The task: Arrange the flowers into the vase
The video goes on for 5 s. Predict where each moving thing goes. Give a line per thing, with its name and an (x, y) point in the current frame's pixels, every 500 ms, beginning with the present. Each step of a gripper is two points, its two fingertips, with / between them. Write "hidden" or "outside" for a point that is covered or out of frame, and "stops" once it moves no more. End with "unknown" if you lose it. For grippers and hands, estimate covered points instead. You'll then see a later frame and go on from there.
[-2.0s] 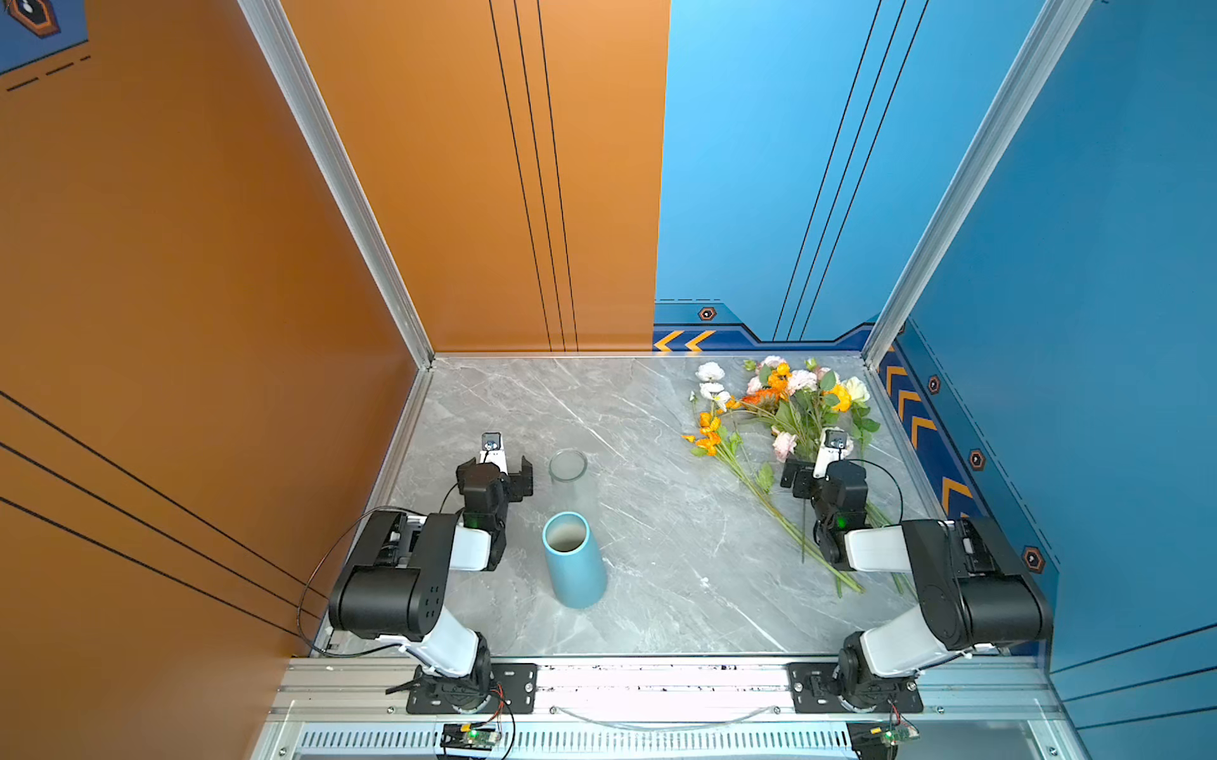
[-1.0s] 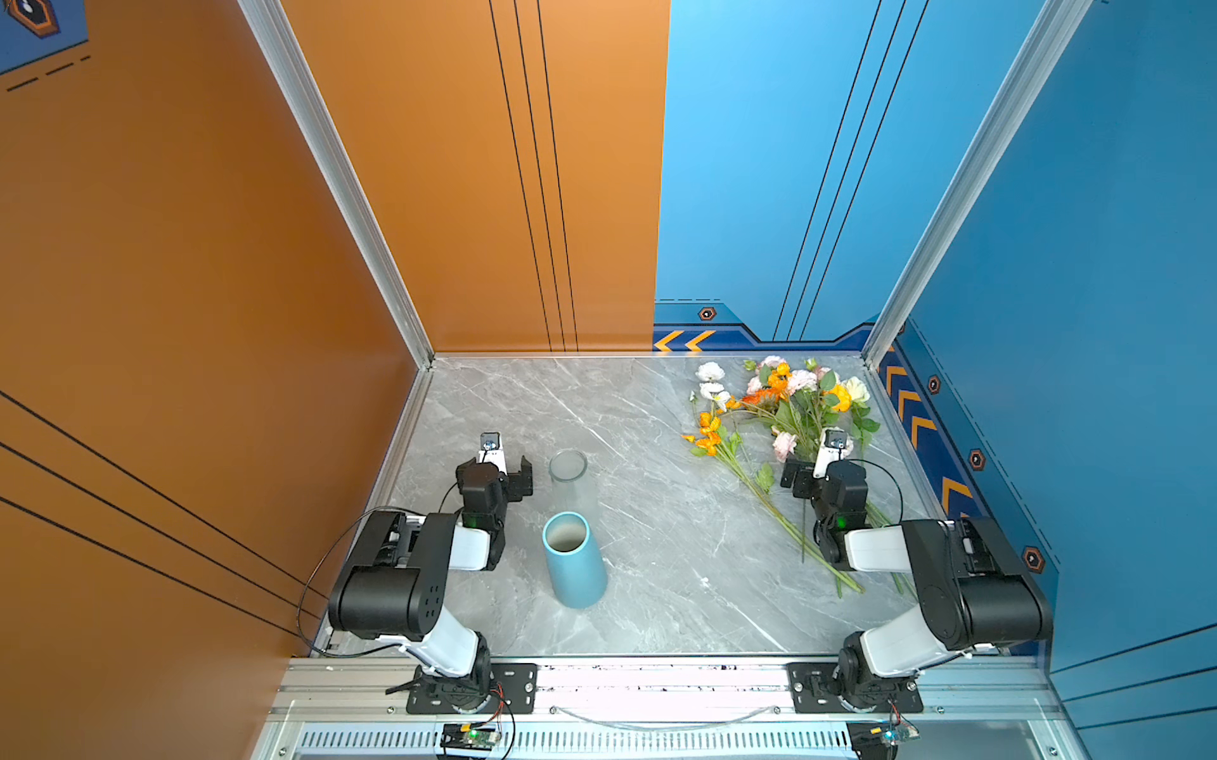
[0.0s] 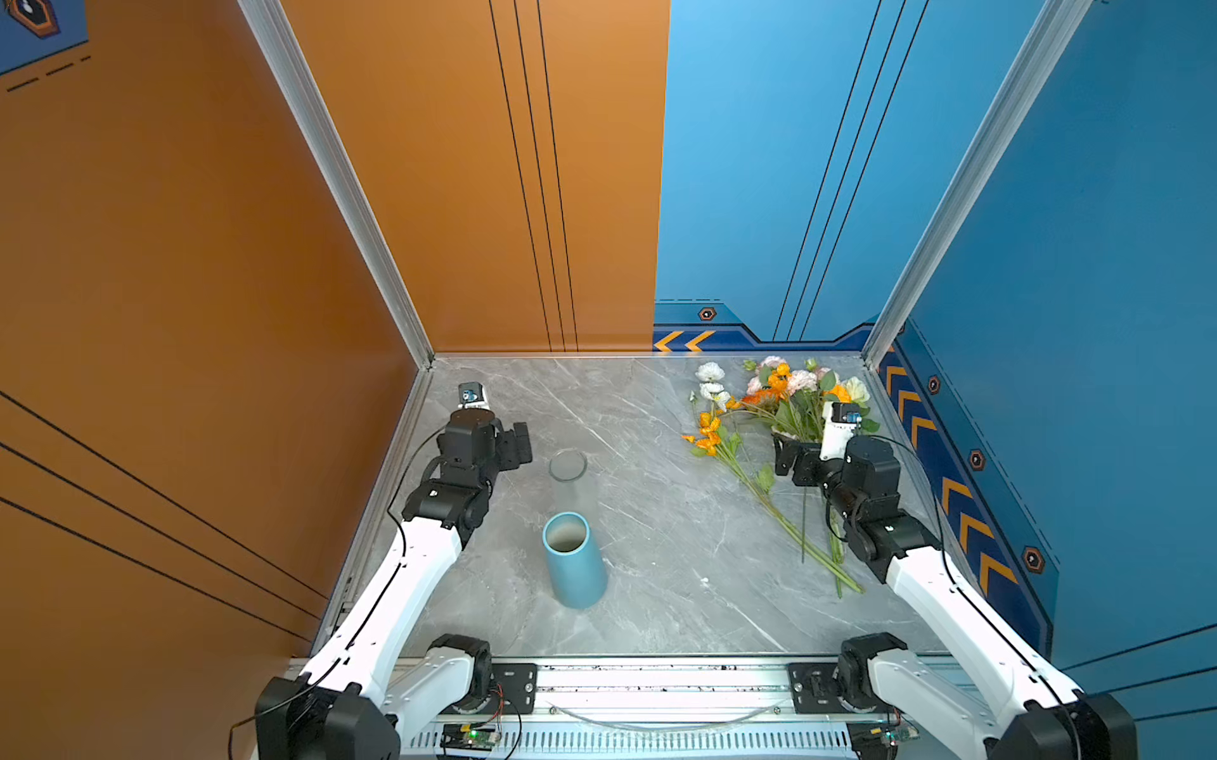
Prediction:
clear glass vase: (572, 492) (572, 492) (572, 492) (572, 492) (572, 492) (583, 484) (630, 453) (646, 446) stops
robot's left gripper: (468, 434)/(521, 427) (527, 446)/(580, 452) (540, 467)/(592, 479) (550, 463)/(597, 475) (557, 466)/(593, 474) (565, 457)/(600, 465) (627, 422)/(659, 433) (634, 416)/(665, 430) stops
robot's right gripper: (775, 437)/(824, 438) (711, 469)/(752, 454) (677, 493)/(715, 470) (679, 491)/(717, 468) (680, 490)/(718, 467) (683, 488)/(722, 466) (730, 474)/(775, 466) (740, 478)/(785, 471) stops

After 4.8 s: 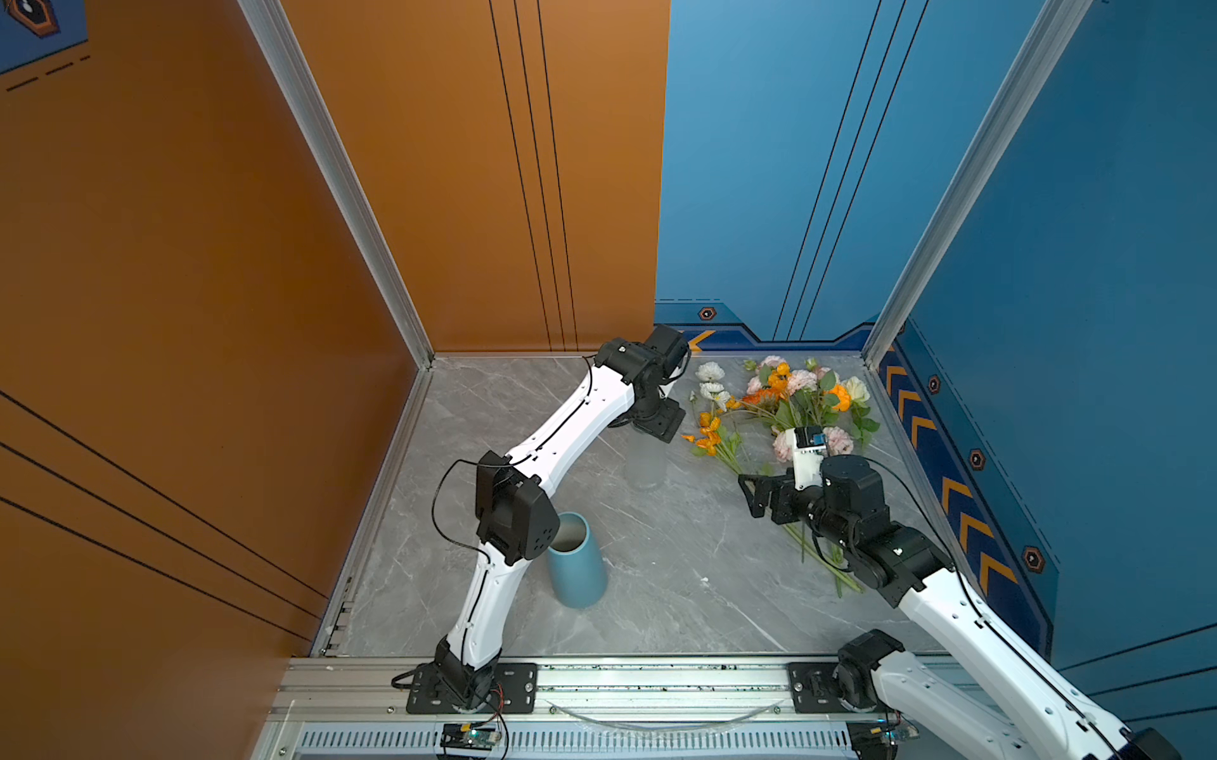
white rose: (829, 443) (829, 443) (829, 443) (829, 443) (829, 441) (821, 422) (813, 403) (771, 349) (725, 289) (686, 237) (651, 242)
robot's left gripper: (632, 415)/(668, 433) (628, 379)/(671, 407) (679, 407)/(697, 461) (639, 400)/(659, 461) (651, 409)/(668, 470) (650, 410)/(668, 469) (650, 409)/(668, 469) (627, 393)/(650, 448) (579, 370)/(605, 417) (576, 366)/(603, 411) (566, 361)/(595, 403)
robot's right gripper: (740, 478)/(786, 473) (744, 479)/(789, 476) (798, 453)/(831, 465) (797, 467)/(817, 473) (796, 476)/(801, 477) (804, 460)/(806, 460) (805, 434)/(806, 435) (774, 408)/(776, 408) (735, 352)/(737, 352) (686, 326)/(687, 325) (643, 324)/(645, 323)

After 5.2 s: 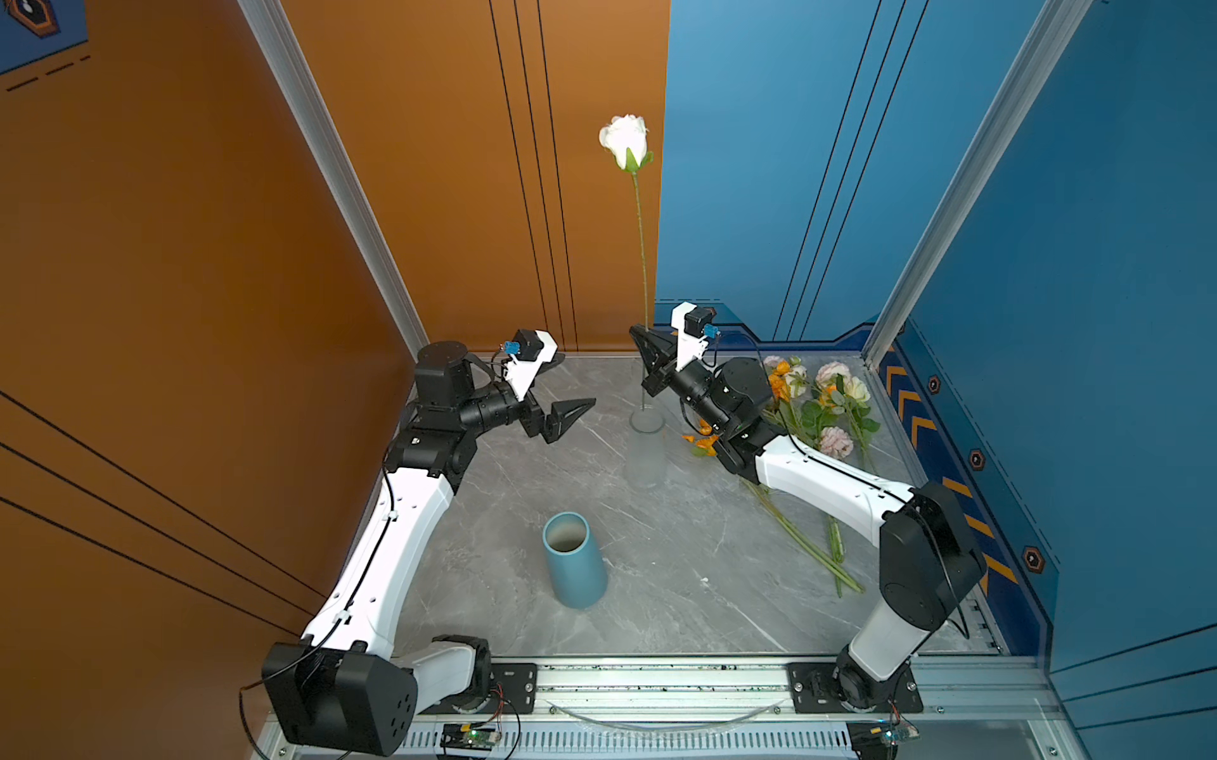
white rose: (637, 247) (629, 297) (620, 335) (614, 359) stops
yellow-orange poppy stem: (802, 452) (802, 452) (802, 452) (802, 452) (802, 452) (802, 452) (802, 452) (802, 452) (802, 450) (803, 442) (808, 426)
robot's left gripper: (563, 358)/(593, 400) (561, 357)/(591, 399) (561, 357)/(591, 399) (561, 357)/(591, 399) (584, 364)/(610, 409) (663, 411)/(685, 467) (689, 436)/(711, 494) stops
robot's right gripper: (634, 328)/(635, 327) (629, 362)/(630, 361) (631, 396)/(635, 393) (628, 399)/(639, 392) (663, 398)/(707, 384) (779, 418)/(824, 426) (805, 468)/(826, 471) (808, 476)/(824, 479) (810, 476)/(815, 476) (812, 475)/(814, 475) (823, 456)/(824, 456)

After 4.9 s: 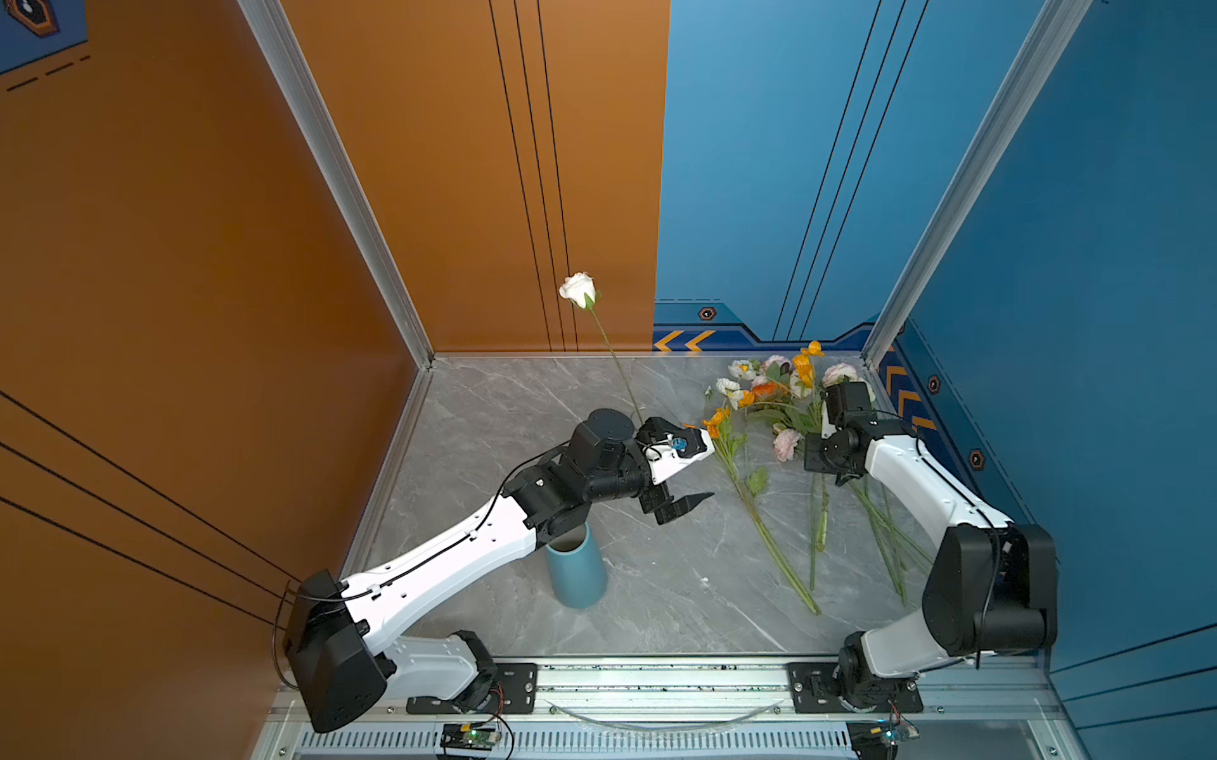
yellow-orange poppy stem: (806, 431) (814, 410) (826, 391) (840, 369) (851, 350) (853, 339) (856, 333) (857, 334) (861, 331) (871, 323) (807, 285)
white poppy stem: (753, 469) (749, 464) (759, 460) (765, 460) (769, 460) (770, 456) (774, 456) (783, 461) (773, 469) (769, 480) (767, 484)
robot's left gripper: (690, 436)/(711, 494) (690, 436)/(711, 494) (689, 436)/(710, 494) (689, 436)/(710, 494) (716, 446)/(740, 498) (747, 388)/(786, 426) (759, 379)/(791, 394) (777, 372)/(789, 377) (780, 384)/(787, 387) (758, 379)/(804, 406) (670, 355)/(708, 407)
robot's right gripper: (820, 460)/(822, 460) (829, 442)/(831, 443) (852, 428)/(854, 428) (866, 415)/(868, 415) (869, 408)/(871, 409) (871, 397)/(873, 397) (861, 404)/(863, 404) (860, 403)/(862, 404) (860, 407)/(862, 408) (867, 405)/(869, 406) (824, 366)/(826, 366)

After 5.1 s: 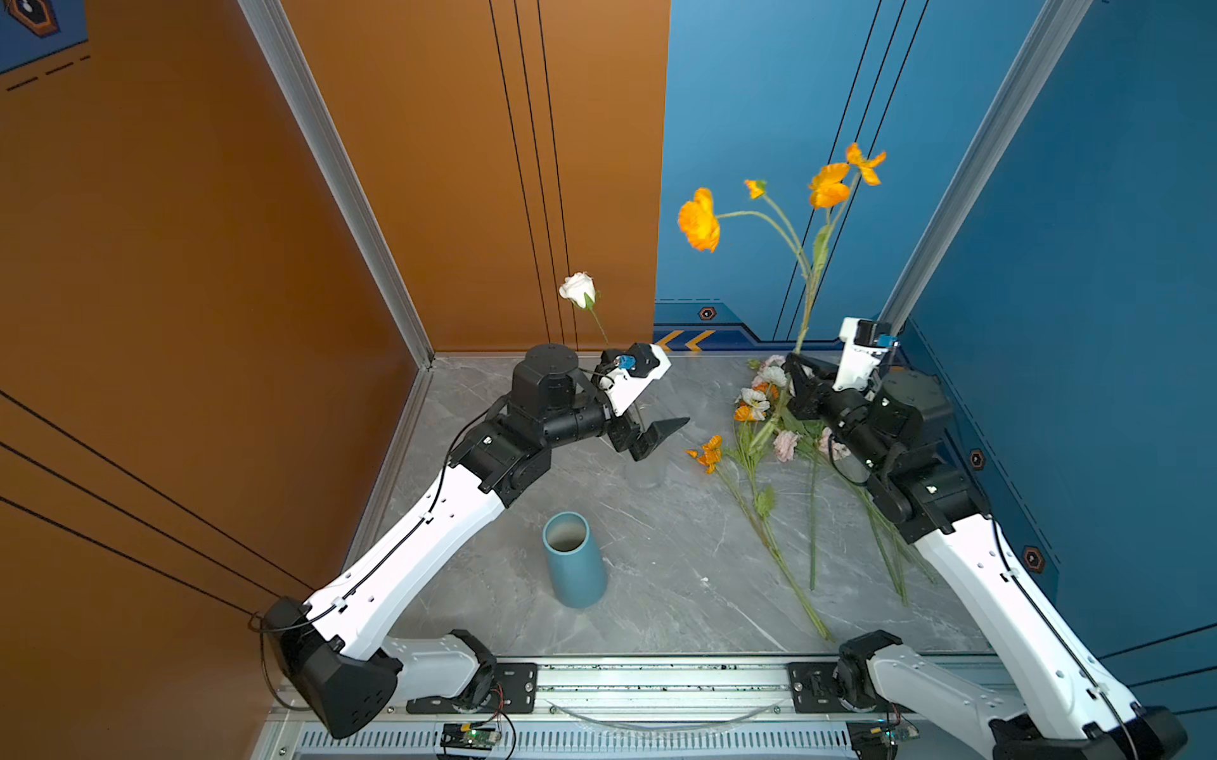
yellow-orange poppy stem: (791, 275) (697, 247) (660, 249) (643, 287) (637, 315) (637, 336) (626, 361) stops
robot's left gripper: (654, 368)/(685, 421) (600, 401)/(629, 450) (585, 388)/(618, 434) (584, 385)/(617, 430) (584, 385)/(617, 430) (584, 385)/(616, 430) (584, 385)/(617, 430) (586, 387)/(618, 431) (618, 403)/(645, 452) (667, 442)/(684, 497) (669, 444)/(686, 500)
robot's right gripper: (787, 356)/(789, 356) (707, 326)/(708, 326) (672, 328)/(674, 327) (661, 361)/(663, 361) (656, 380)/(657, 379) (657, 395)/(660, 395) (655, 397)/(663, 396) (664, 401)/(703, 395) (753, 415)/(800, 424) (767, 501)/(795, 507) (754, 548)/(776, 549)

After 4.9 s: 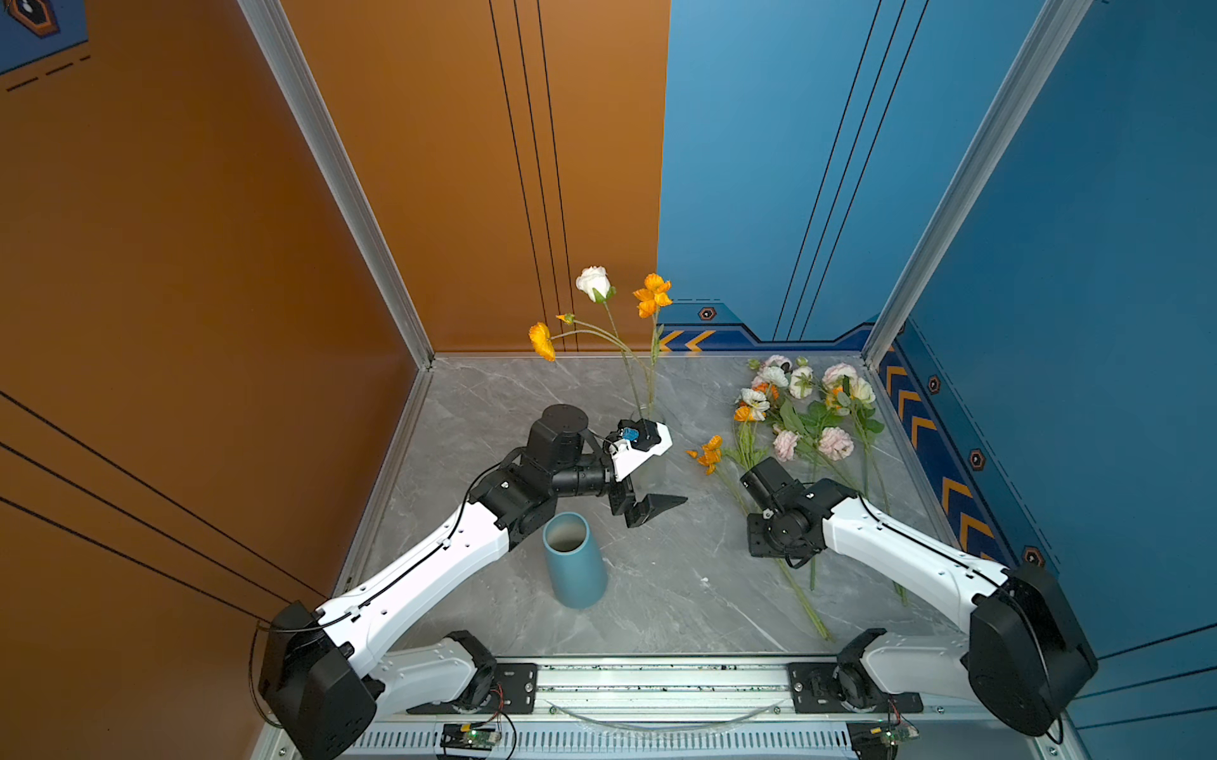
orange poppy stem: (751, 498) (751, 498) (751, 498) (751, 498) (748, 495) (754, 482) (763, 466) (772, 450) (821, 386) (801, 309) (718, 276)
robot's left gripper: (669, 444)/(685, 500) (669, 446)/(685, 502) (668, 446)/(685, 502) (668, 448)/(684, 505) (668, 448)/(683, 505) (666, 448)/(683, 504) (665, 448)/(682, 504) (660, 444)/(678, 500) (642, 429)/(664, 484) (580, 387)/(614, 435) (565, 377)/(601, 420)
robot's right gripper: (754, 546)/(777, 547) (750, 546)/(771, 547) (752, 542)/(772, 544) (752, 545)/(772, 546) (749, 541)/(764, 541) (746, 536)/(754, 536) (758, 523)/(759, 523) (767, 478)/(768, 478) (806, 433)/(807, 433) (769, 375)/(771, 375) (683, 317)/(684, 316)

